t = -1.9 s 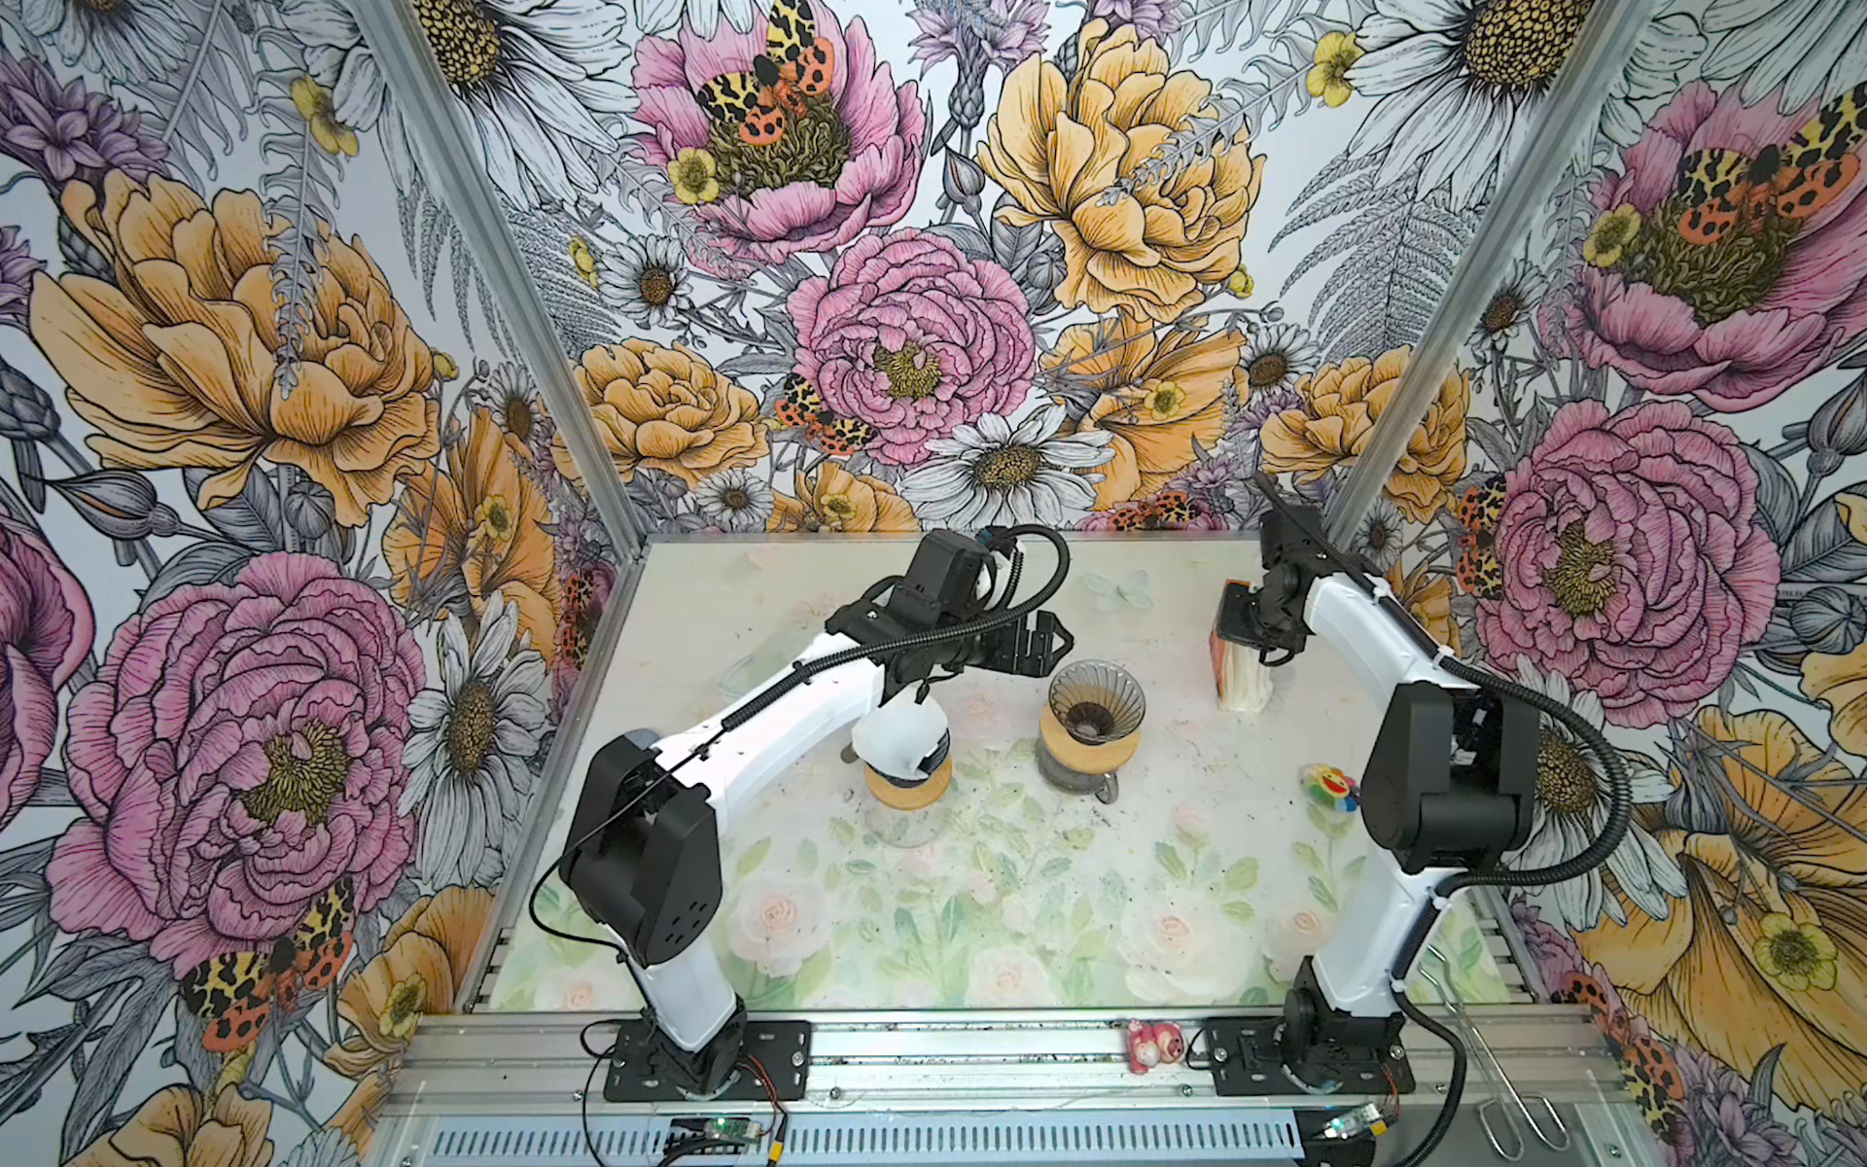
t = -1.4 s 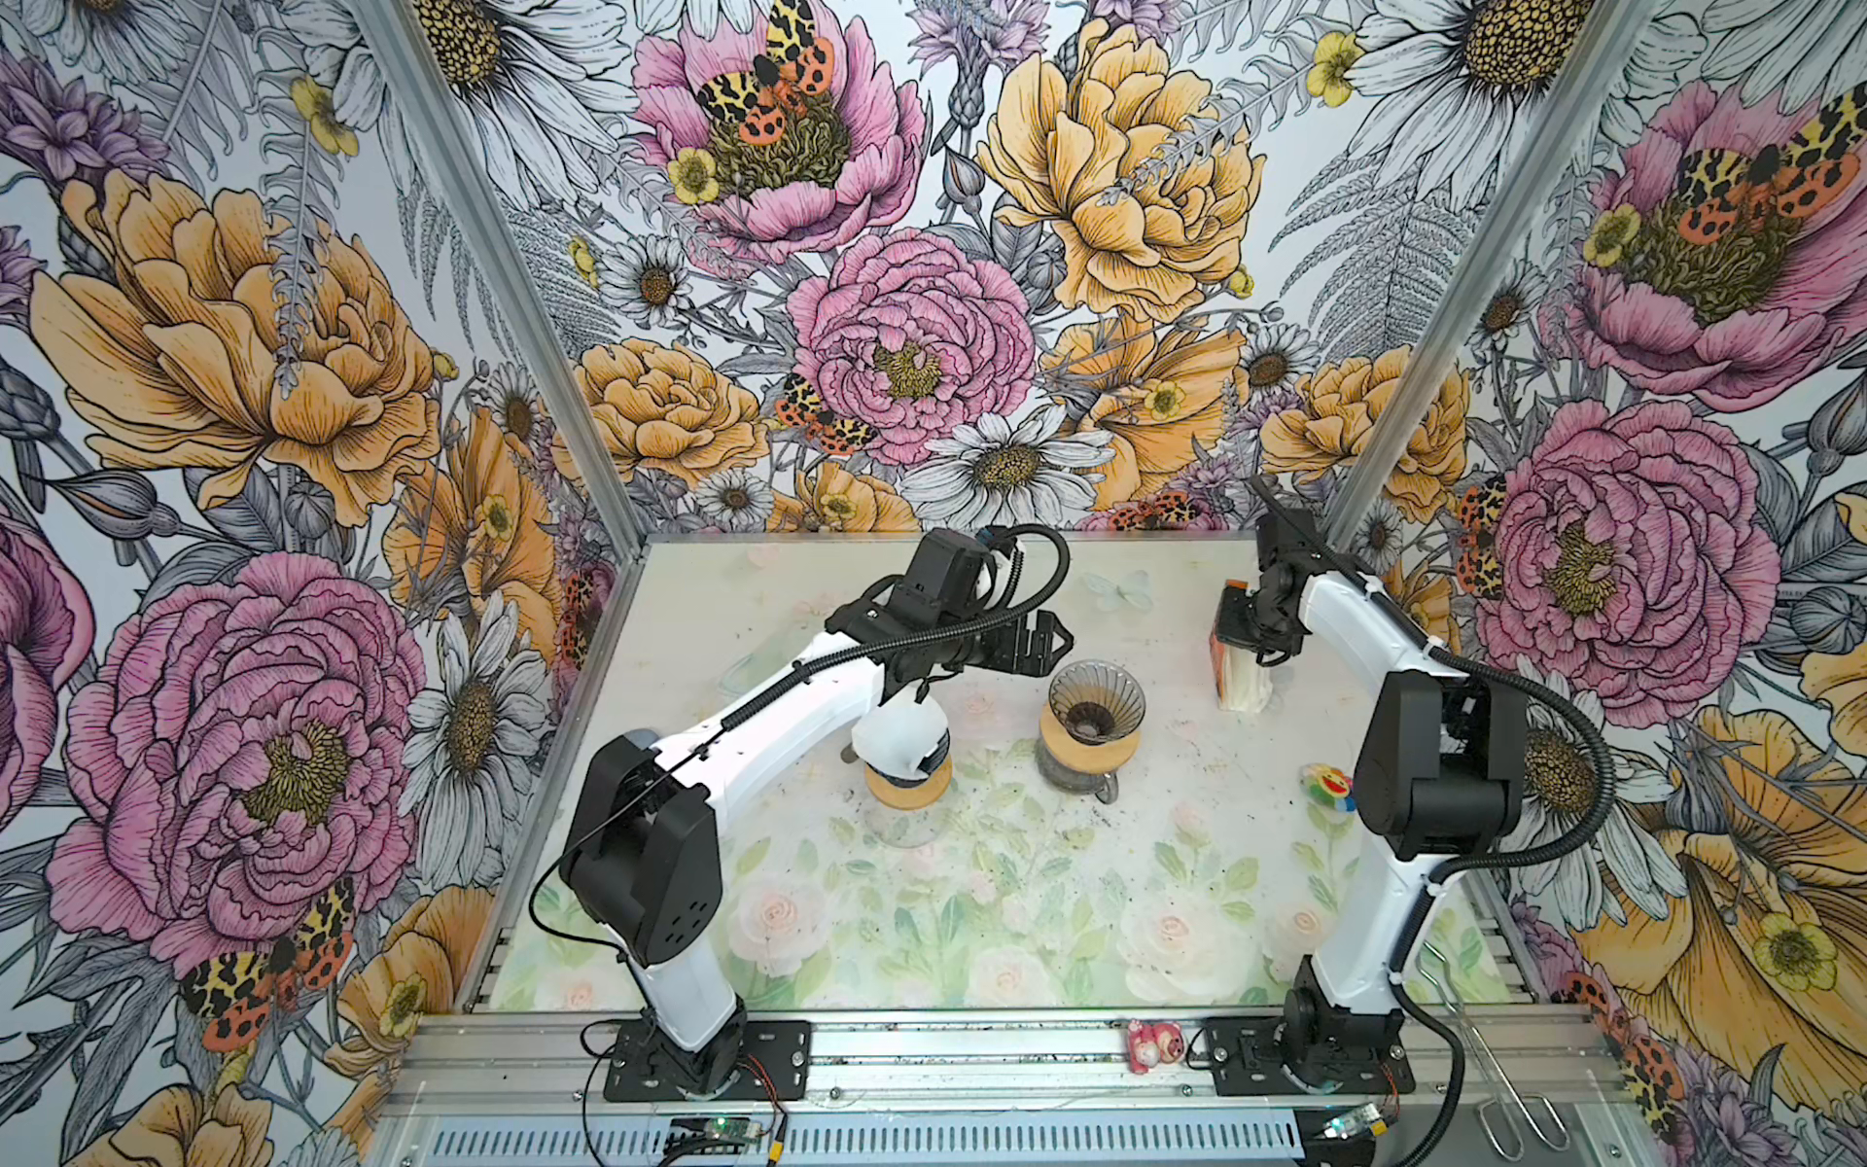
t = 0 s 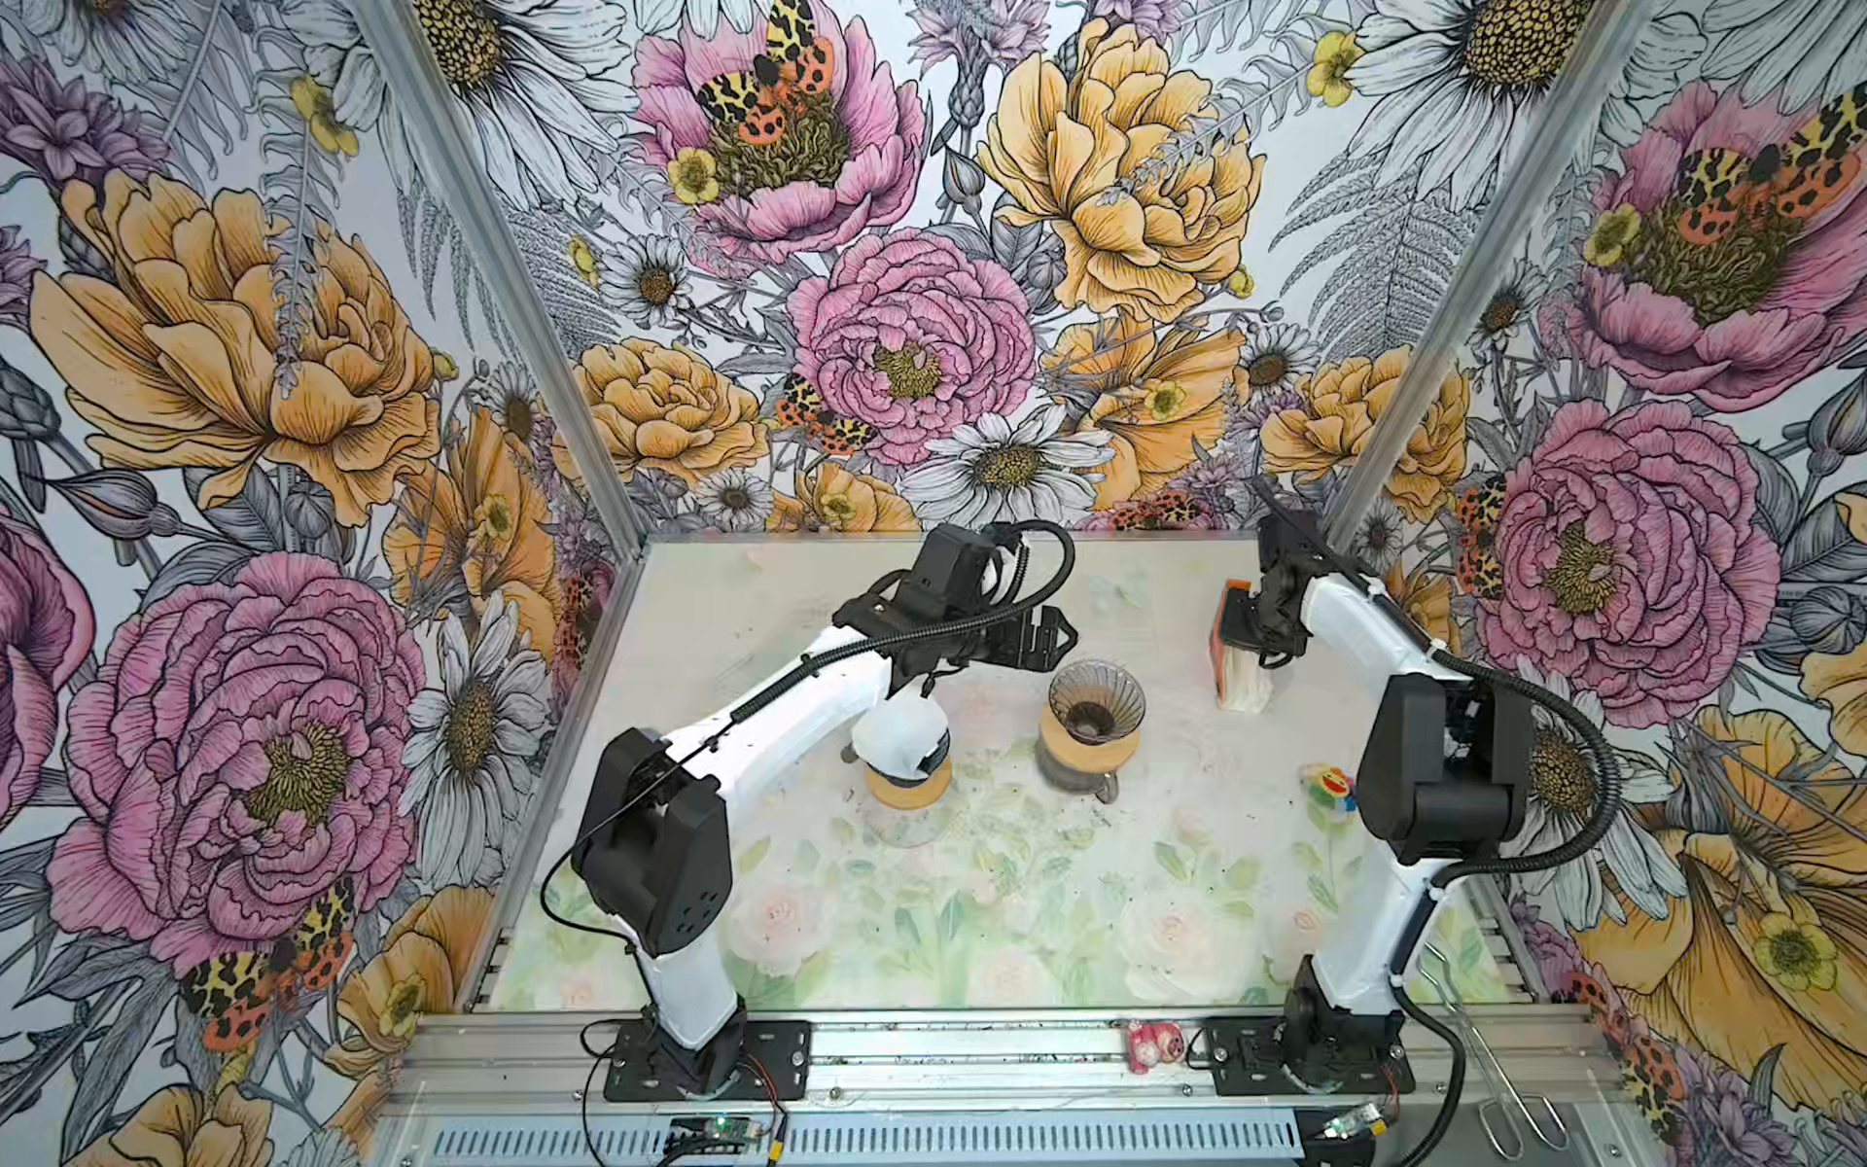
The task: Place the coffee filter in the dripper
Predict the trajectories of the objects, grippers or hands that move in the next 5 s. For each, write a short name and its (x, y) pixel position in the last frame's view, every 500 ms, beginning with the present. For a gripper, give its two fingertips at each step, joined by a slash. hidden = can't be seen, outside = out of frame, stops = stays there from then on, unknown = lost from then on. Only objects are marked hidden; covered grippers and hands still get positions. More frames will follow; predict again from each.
robot's right gripper: (1238, 638)/(1248, 640) (1240, 638)/(1248, 640) (1242, 639)/(1243, 639) (1247, 640)/(1249, 640) (1248, 662)/(1255, 664) (1259, 647)/(1276, 651) (1266, 670)/(1282, 675) (1250, 680)/(1265, 685) (1254, 682)/(1255, 682) (1265, 670)/(1266, 671) (1259, 672)/(1272, 676)

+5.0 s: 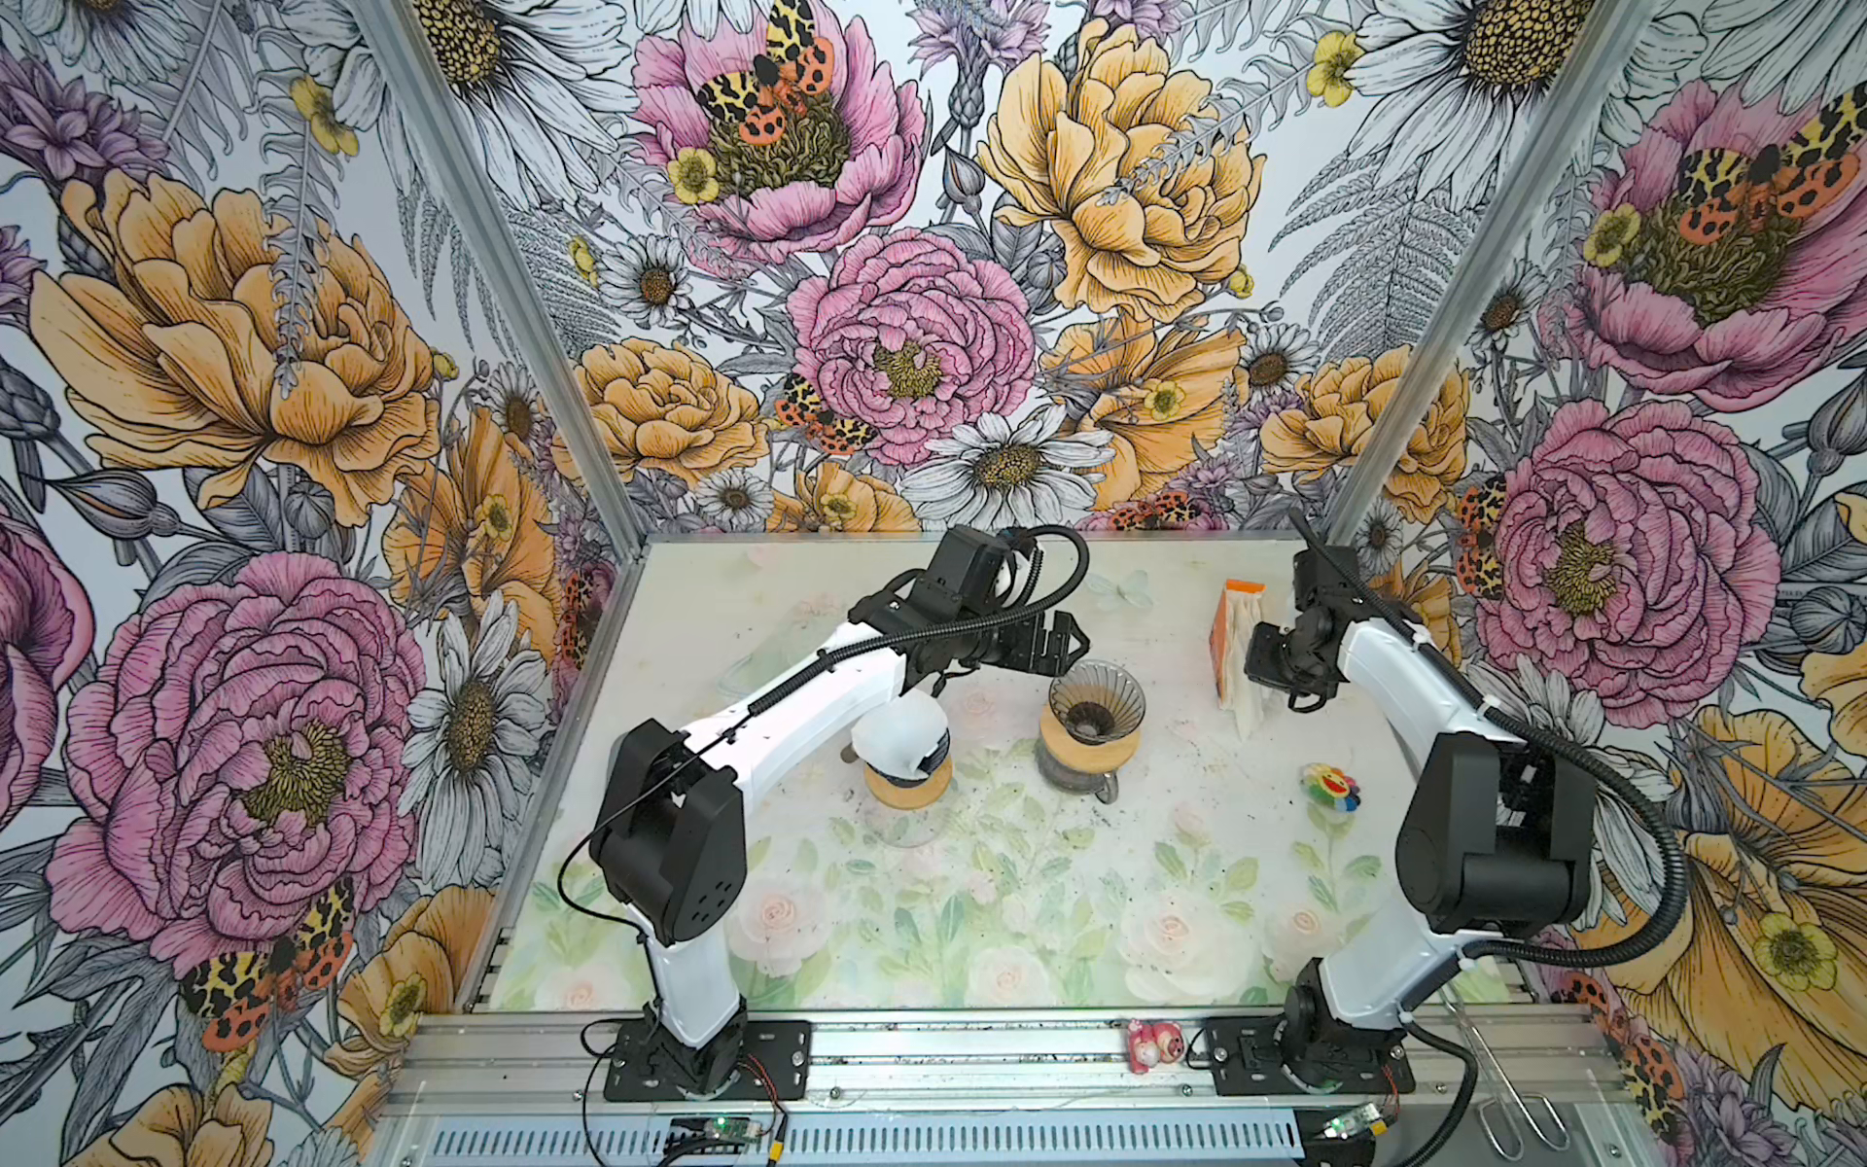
robot's right gripper: (1260, 672)/(1272, 676) (1256, 681)/(1268, 685) (1257, 665)/(1261, 666) (1271, 652)/(1272, 652) (1270, 650)/(1275, 652) (1261, 654)/(1277, 659) (1263, 637)/(1288, 644) (1233, 661)/(1257, 666) (1228, 671)/(1246, 675) (1240, 658)/(1241, 659) (1243, 647)/(1244, 647)

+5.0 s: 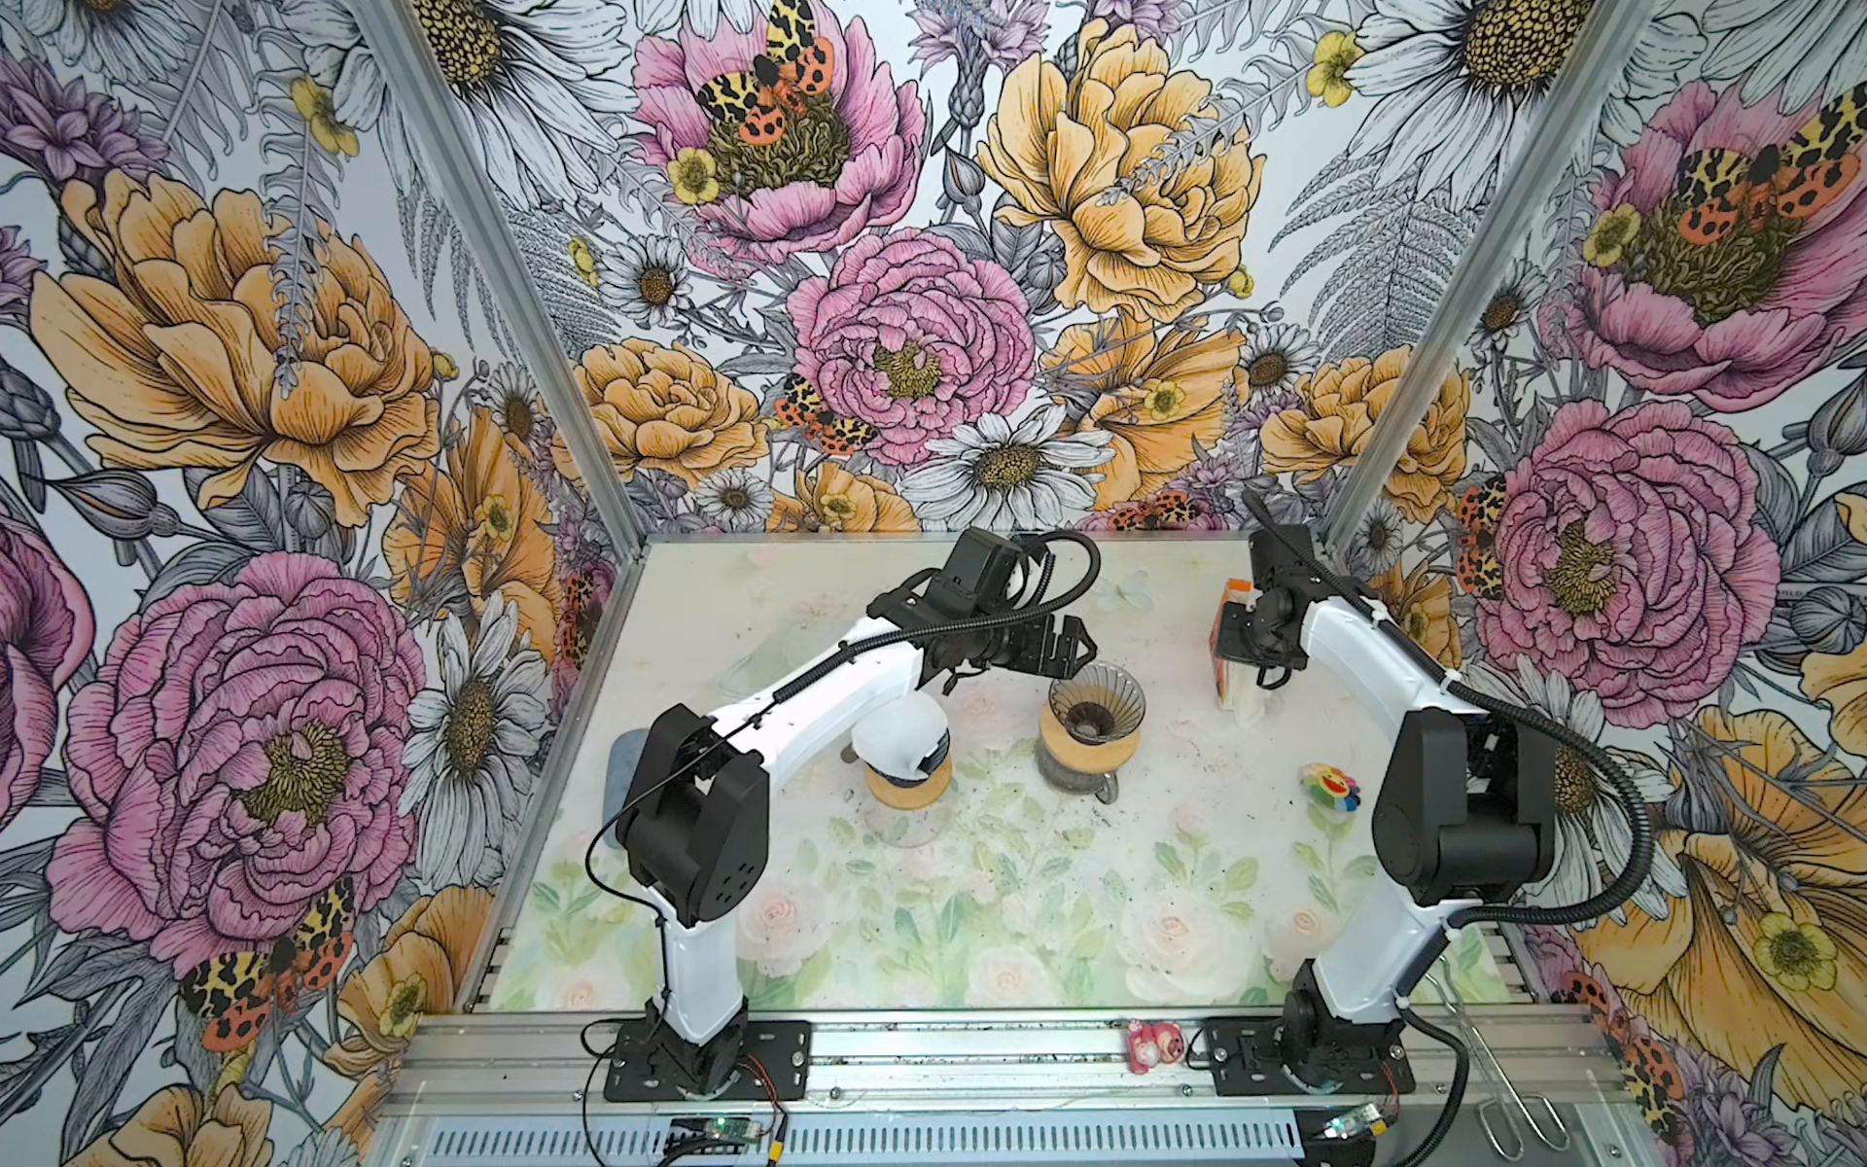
white paper coffee filter: (1243, 680) (1247, 677) (1250, 675) (1254, 669) (1257, 664) (1227, 658) (1175, 671) (1133, 682) (1118, 687) stops
robot's left gripper: (1031, 643)/(1095, 653) (1032, 644)/(1095, 654) (1035, 639)/(1098, 649) (1037, 640)/(1100, 650) (1040, 635)/(1104, 646) (1027, 621)/(1093, 636) (1004, 635)/(1070, 653) (984, 644)/(1050, 659) (978, 643)/(1045, 657) (986, 626)/(1053, 641) (1036, 657)/(1106, 663)
robot's right gripper: (1243, 648)/(1244, 649) (1247, 622)/(1248, 623) (1257, 605)/(1258, 605) (1276, 595)/(1277, 595) (1265, 609)/(1267, 609) (1209, 645)/(1211, 645) (1149, 674)/(1151, 674) (1119, 663)/(1120, 663) (1087, 672)/(1100, 666) (1096, 640)/(1122, 635) (1151, 668)/(1192, 671)

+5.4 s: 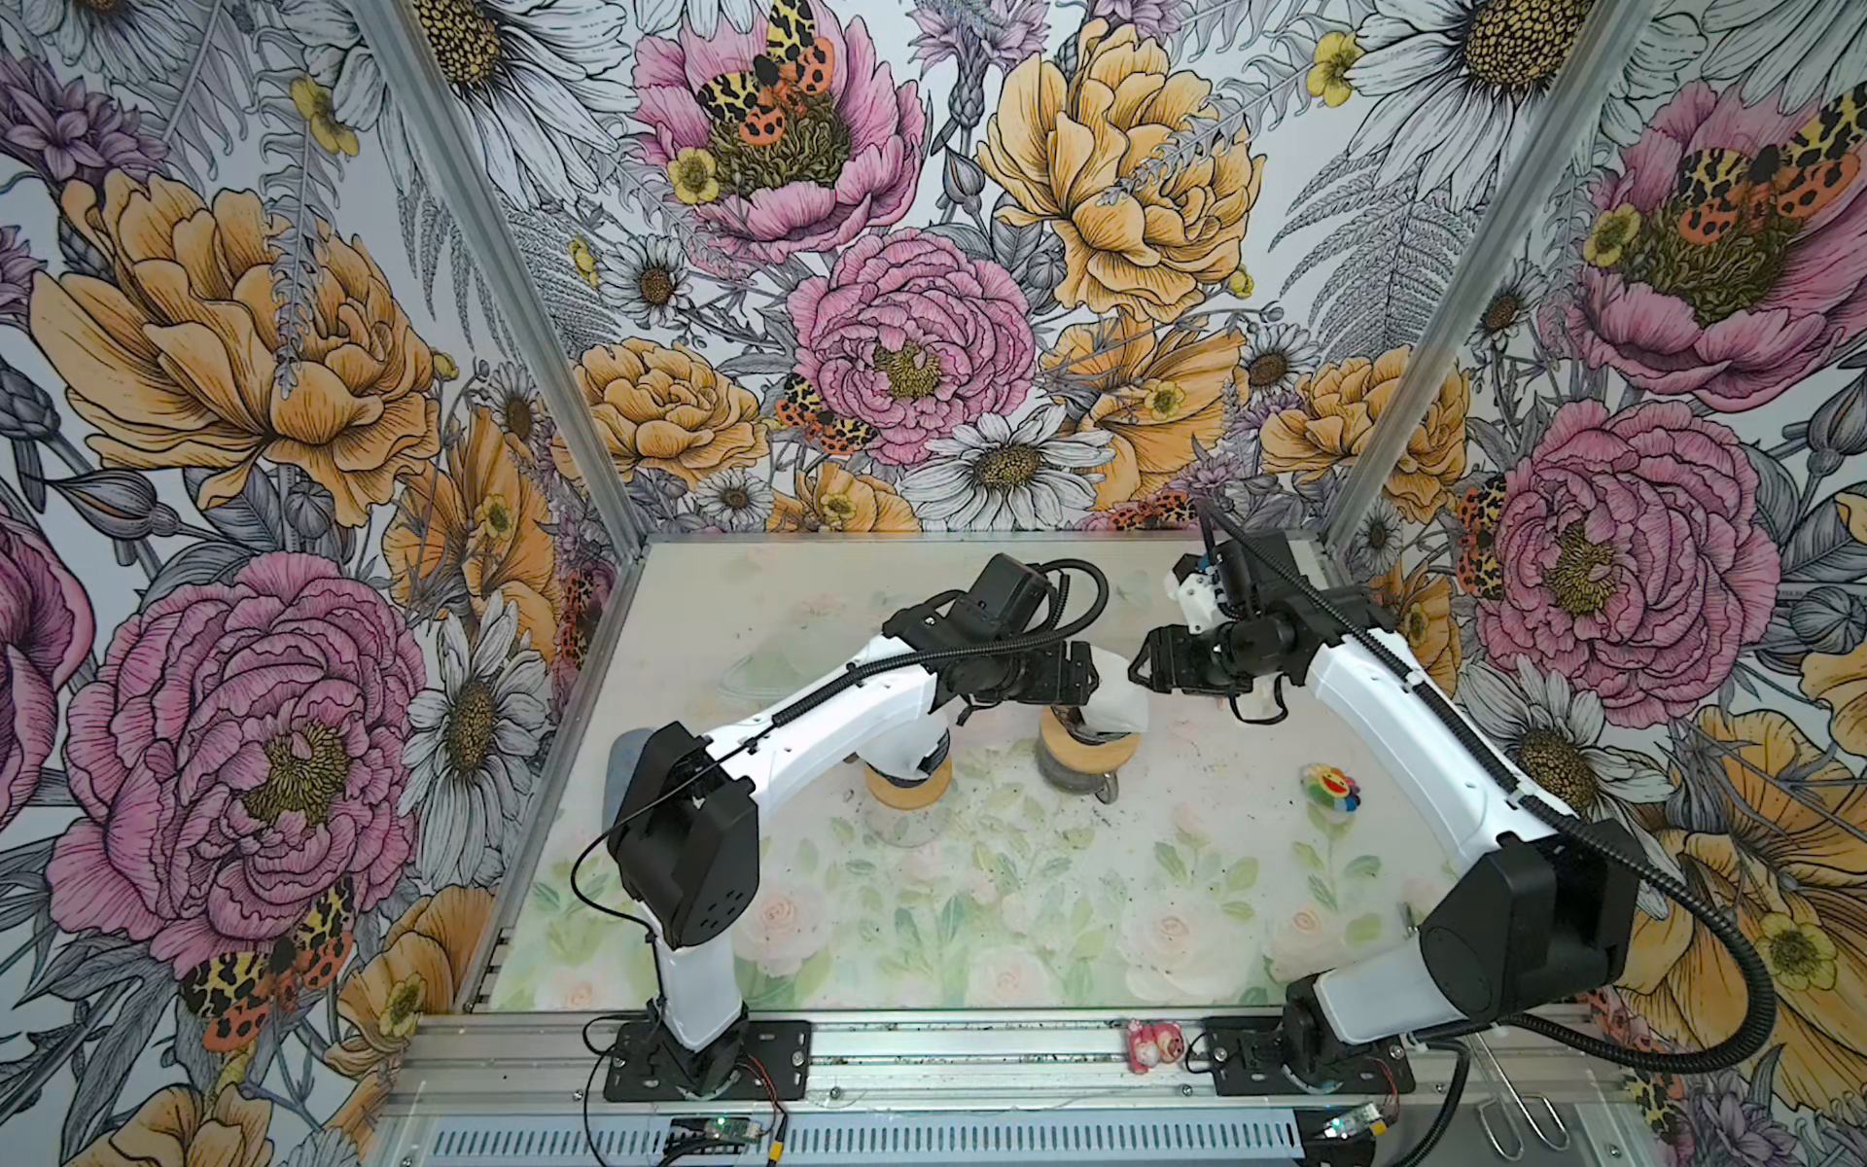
robot's left gripper: (1029, 681)/(1096, 682) (1025, 692)/(1089, 692) (1025, 694)/(1078, 694) (1019, 703)/(1070, 702) (1023, 701)/(1071, 700) (1023, 694)/(1073, 693) (1021, 693)/(1069, 693) (1021, 694)/(1068, 694) (1020, 677)/(1076, 678) (988, 626)/(1062, 634) (843, 620)/(929, 634)
robot's right gripper: (1132, 674)/(1172, 677) (1114, 685)/(1154, 686) (1114, 691)/(1157, 691) (1114, 697)/(1157, 698) (1110, 704)/(1153, 704) (1116, 689)/(1160, 690) (1126, 689)/(1171, 689) (1125, 693)/(1170, 693) (1129, 681)/(1177, 680) (1153, 647)/(1214, 646) (1241, 634)/(1331, 647)

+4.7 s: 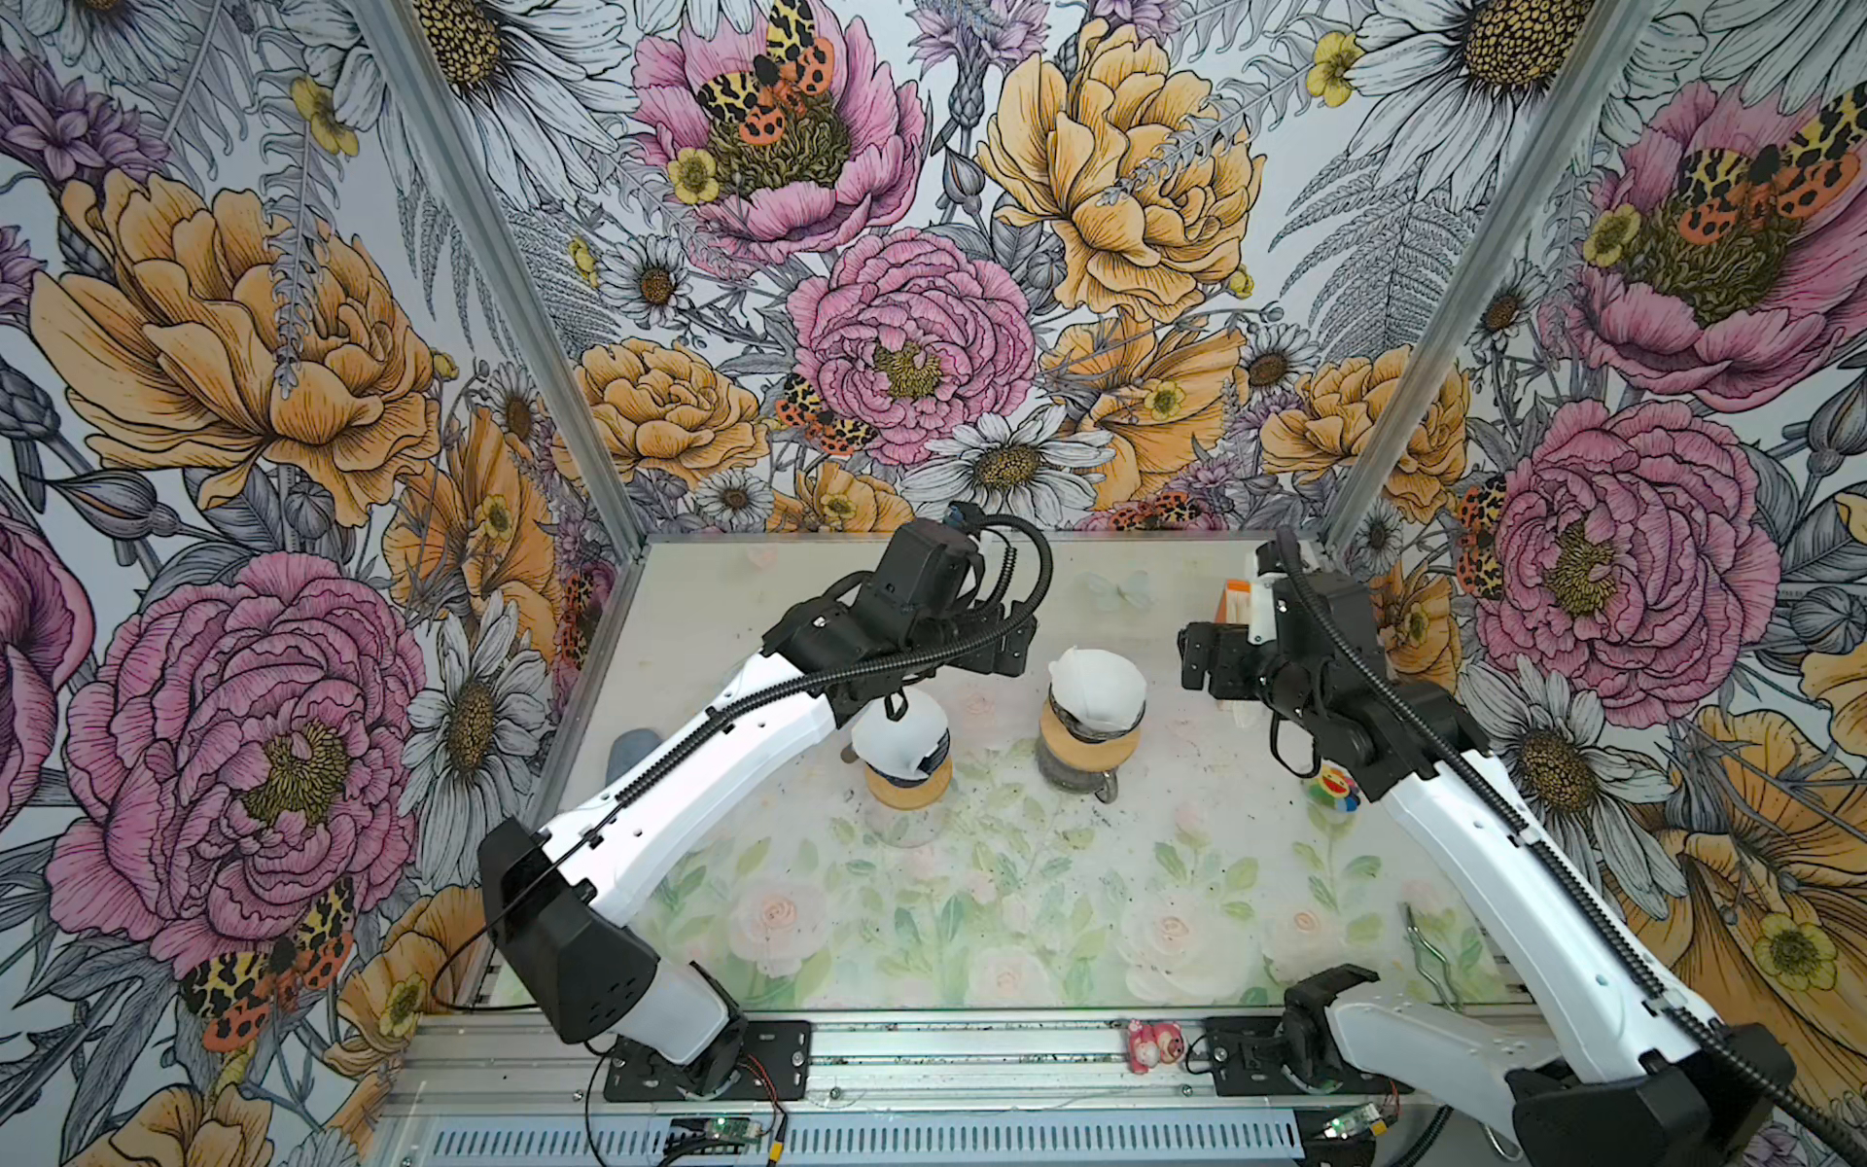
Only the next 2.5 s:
robot's left gripper: (952, 609)/(1032, 626) (758, 657)/(846, 655) (659, 745)/(741, 714) (656, 736)/(733, 711) (690, 699)/(763, 685) (692, 687)/(765, 673)
robot's right gripper: (1182, 637)/(1264, 639) (1257, 648)/(1347, 666) (1273, 707)/(1355, 734) (1259, 685)/(1337, 709) (1237, 677)/(1312, 694) (1237, 675)/(1313, 691)

